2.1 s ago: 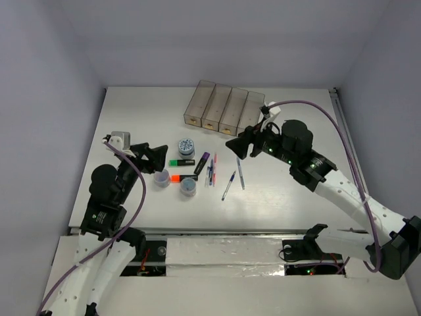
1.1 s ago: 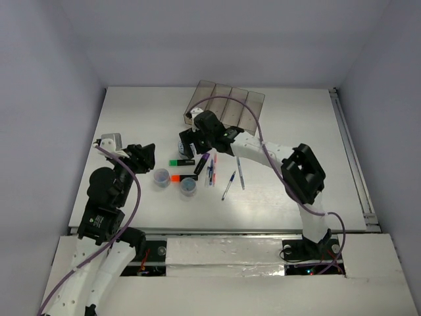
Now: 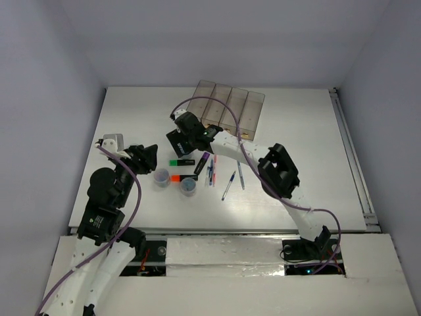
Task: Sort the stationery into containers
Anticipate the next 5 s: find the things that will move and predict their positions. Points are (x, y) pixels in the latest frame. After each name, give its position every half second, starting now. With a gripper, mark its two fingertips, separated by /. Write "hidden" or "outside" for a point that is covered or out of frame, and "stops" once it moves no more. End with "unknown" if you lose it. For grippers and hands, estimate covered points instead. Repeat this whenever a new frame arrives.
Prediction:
blue patterned-lid jar: (186, 148) (185, 143) (220, 104) (247, 87) (251, 97) (254, 100) (253, 106) (252, 108) hidden (252, 108) (252, 108)
robot's left gripper: (144, 145)/(156, 144) (145, 145)/(157, 145) (145, 145)/(157, 145) (145, 145)/(157, 145) (146, 145)/(158, 145) (147, 145)/(159, 145) (147, 145)/(159, 145) (147, 145)/(158, 145) (143, 144)/(145, 144) (121, 145)/(124, 143) (119, 146)/(123, 144)
robot's right gripper: (178, 151)/(193, 142) (178, 147)/(191, 139) (201, 99)/(216, 95) (249, 85)/(264, 84) (247, 94)/(261, 93) (250, 94)/(264, 93) (249, 101)/(262, 101) (250, 99)/(261, 99) (194, 109)/(194, 109) (143, 147)/(157, 135) (136, 162)/(150, 150)

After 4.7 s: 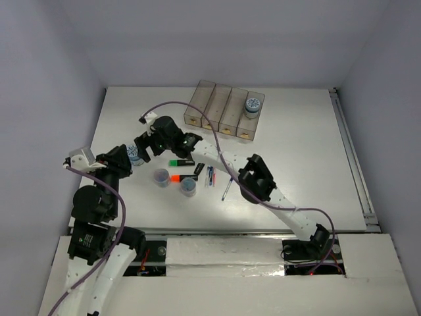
blue patterned-lid jar: (136, 155) (135, 154) (134, 152) (145, 141) (159, 127) (189, 114) (245, 110) (248, 117) (249, 122) hidden hidden
robot's left gripper: (119, 145)/(124, 144) (119, 146)/(124, 144) (122, 146)/(127, 145) (125, 146)/(130, 145) (127, 146)/(131, 145) (133, 145)/(138, 144) (136, 144)/(141, 144) (137, 144)/(142, 144) (137, 144)/(142, 144) (137, 144)/(142, 144) (135, 144)/(138, 143)
robot's right gripper: (138, 156)/(152, 143) (136, 161)/(150, 149) (131, 160)/(146, 149) (129, 155)/(141, 145) (135, 154)/(146, 144) (191, 101)/(206, 96) (237, 106)/(252, 105) (243, 111)/(258, 111) (243, 118)/(258, 118) (250, 109)/(251, 109) (177, 167)/(186, 157)

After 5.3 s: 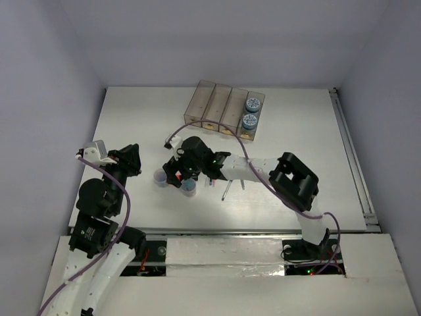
clear tub with purple contents: (161, 178) (161, 178) (161, 178) (160, 175) (159, 148) (184, 88) hidden hidden hidden hidden (203, 103)
robot's right gripper: (167, 182)/(177, 167) (162, 187)/(172, 172) (158, 185)/(167, 171) (158, 182)/(165, 172) (151, 150)/(160, 141) (179, 85)/(192, 80) (196, 91)/(208, 88) (198, 95)/(209, 93) (199, 96)/(210, 94) (182, 137)/(183, 136) (185, 190)/(198, 177)

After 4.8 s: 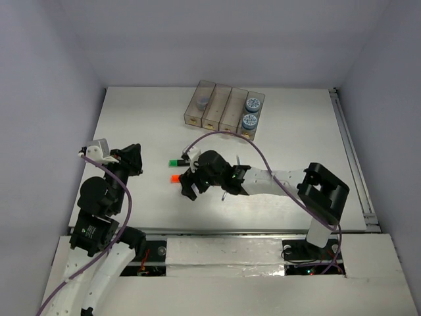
clear tub with blue contents: (188, 187) (188, 187) (187, 187) (188, 157) (190, 113) (193, 111) stops
robot's right gripper: (182, 190)/(195, 177) (184, 193)/(196, 179) (184, 192)/(192, 182) (172, 166)/(183, 155) (187, 102)/(199, 97) (191, 108)/(202, 103) (189, 112)/(203, 106) (198, 110)/(198, 110) (175, 159)/(179, 150) (181, 167)/(186, 155) (180, 162)/(182, 158)

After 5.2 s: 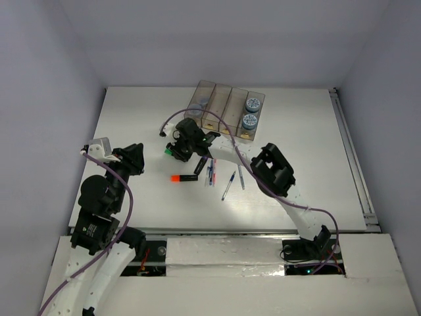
green-capped highlighter: (177, 155) (193, 109) (235, 97) hidden (231, 118) hidden (231, 118) stops
orange-capped highlighter: (184, 178) (184, 178) (184, 178) (184, 178) (184, 178) (184, 178) (184, 178) (183, 180) (180, 184) (185, 139) (236, 101)
robot's right gripper: (175, 157)/(178, 153) (193, 106)/(198, 104) (234, 97)/(239, 98) (233, 107)/(238, 108) (230, 106)/(241, 109) (207, 125)/(207, 125) (182, 188)/(189, 174) (181, 188)/(187, 172) (181, 186)/(182, 181) (184, 141)/(188, 138) (233, 103)/(238, 104)

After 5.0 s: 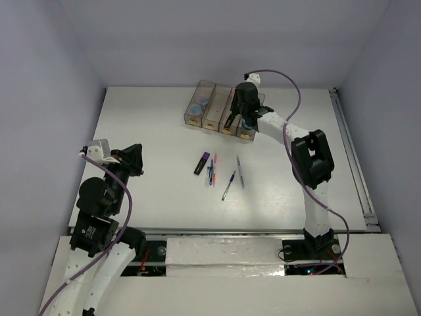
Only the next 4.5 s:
orange-capped highlighter: (236, 101) hidden hidden (235, 120) stops
purple-capped highlighter: (202, 163) (202, 163) (202, 163) (202, 163) (201, 163) (199, 163) (197, 164) (194, 164) (201, 143) (230, 105)
robot's right gripper: (233, 103)/(238, 104) (231, 106)/(242, 109) (210, 135)/(210, 135) (198, 152)/(209, 151) (199, 157)/(209, 156) (192, 159)/(202, 157) (189, 163)/(199, 159) (190, 163)/(195, 161) (201, 125)/(206, 124) (229, 99)/(234, 100)

